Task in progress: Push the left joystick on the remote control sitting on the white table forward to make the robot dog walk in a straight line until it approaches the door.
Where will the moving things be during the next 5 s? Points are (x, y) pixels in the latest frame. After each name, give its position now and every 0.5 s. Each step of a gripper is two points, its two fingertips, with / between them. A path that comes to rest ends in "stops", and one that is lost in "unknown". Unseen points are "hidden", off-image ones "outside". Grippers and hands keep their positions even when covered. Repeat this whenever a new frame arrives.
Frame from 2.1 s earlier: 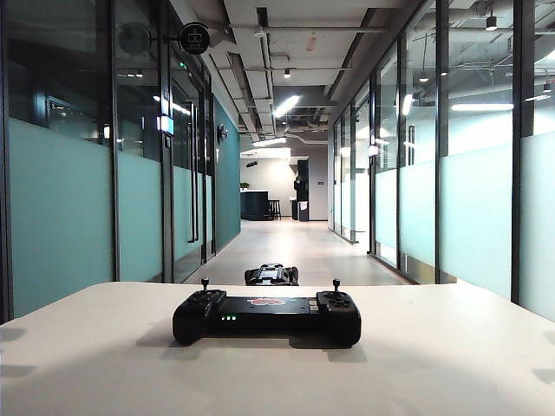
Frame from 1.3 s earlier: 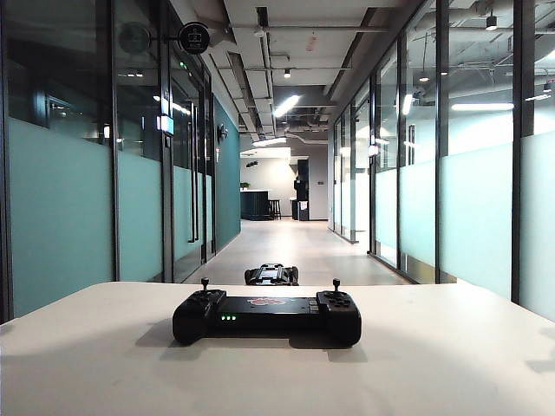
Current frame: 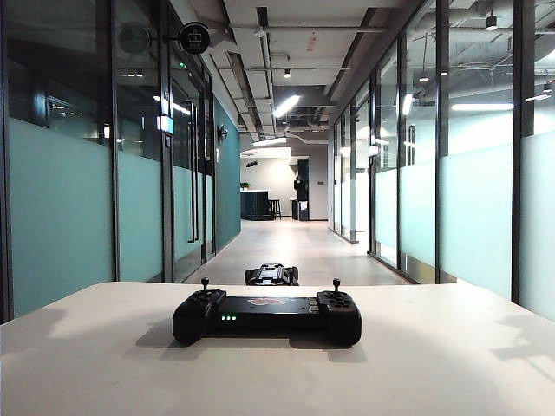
robot's left gripper: outside (23, 115)/(23, 115) (49, 140)/(49, 140) (61, 151)/(61, 151) (84, 170)/(84, 170) (112, 173)/(112, 173) (113, 175)/(113, 175) (115, 169)/(115, 169) stops
robot's right gripper: outside outside (509, 103)/(511, 103) (460, 139)/(461, 139) (421, 166)/(423, 166) (390, 196)/(391, 196) (372, 246)/(373, 246) (342, 276)/(379, 277) (320, 282)/(367, 282) (312, 291)/(358, 290) (310, 312)/(356, 310)

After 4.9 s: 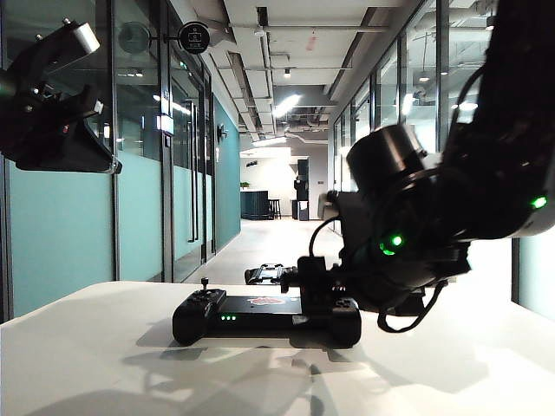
black remote control: (267, 316) (267, 316) (267, 316) (267, 321) (284, 316) (289, 315) stops
robot's left gripper: (118, 167)/(118, 167) (118, 167)/(118, 167) (118, 167)/(118, 167) (118, 167)/(118, 167) (118, 167)/(118, 167) (157, 210)/(157, 210) (189, 250)/(189, 250) (206, 269)/(206, 269) (218, 264)/(218, 264) (229, 288)/(229, 288) (235, 280)/(235, 280)
robot's right gripper: (310, 306)/(356, 306) (319, 317)/(365, 315) (315, 317)/(358, 317) (328, 319)/(355, 319) (343, 314)/(370, 314) (347, 312)/(375, 312) stops

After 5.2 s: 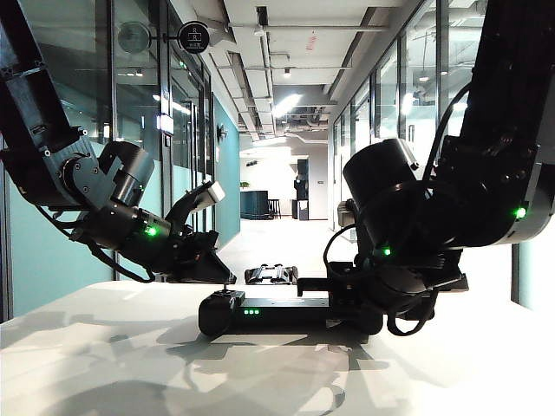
black robot dog: (271, 285) (272, 284) (275, 281) (281, 273) (286, 262) (289, 254) (293, 246) (295, 240) stops
robot's left gripper: (235, 281)/(235, 281) (234, 288)/(234, 288) (234, 287)/(234, 287) (234, 287)/(234, 287) (234, 287)/(234, 287) (234, 287)/(234, 287) (234, 287)/(234, 287) (234, 287)/(234, 287) (233, 279)/(233, 279) (212, 232)/(212, 232) (205, 183)/(205, 183)
robot's right gripper: (348, 308)/(375, 308) (347, 308)/(375, 308) (347, 308)/(375, 308) (347, 308)/(374, 308) (347, 308)/(374, 308) (347, 308)/(374, 308) (347, 308)/(374, 308) (347, 308)/(374, 308) (347, 308)/(375, 308) (347, 308)/(374, 307) (332, 310)/(378, 308)

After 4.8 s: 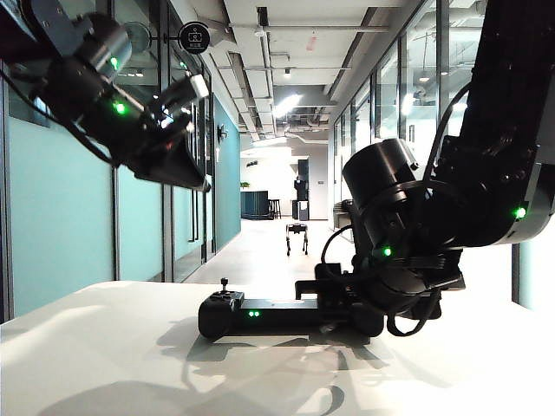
robot's left gripper: (208, 189)/(208, 189) (203, 178)/(203, 178) (180, 131)/(180, 131) (117, 50)/(117, 50) outside outside outside outside stops
robot's right gripper: (336, 309)/(381, 308) (329, 301)/(376, 297) (367, 291)/(379, 290) (386, 269)/(387, 269) (387, 231)/(388, 230) (381, 211)/(382, 211) (369, 203)/(370, 203) (375, 190)/(376, 189) (436, 182)/(438, 181) (468, 157)/(470, 157) (512, 152)/(514, 152)

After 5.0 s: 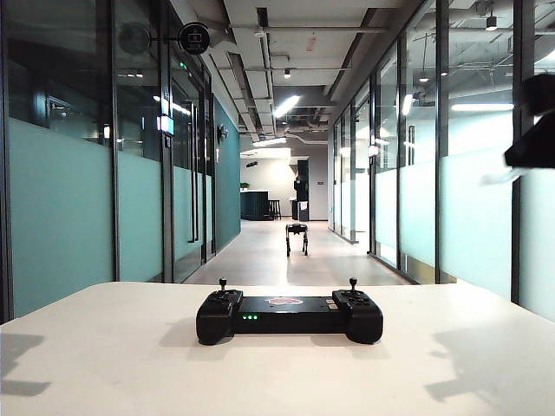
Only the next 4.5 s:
robot's right gripper: (509, 154)/(510, 154) (553, 163)/(553, 163) outside outside outside outside outside stops

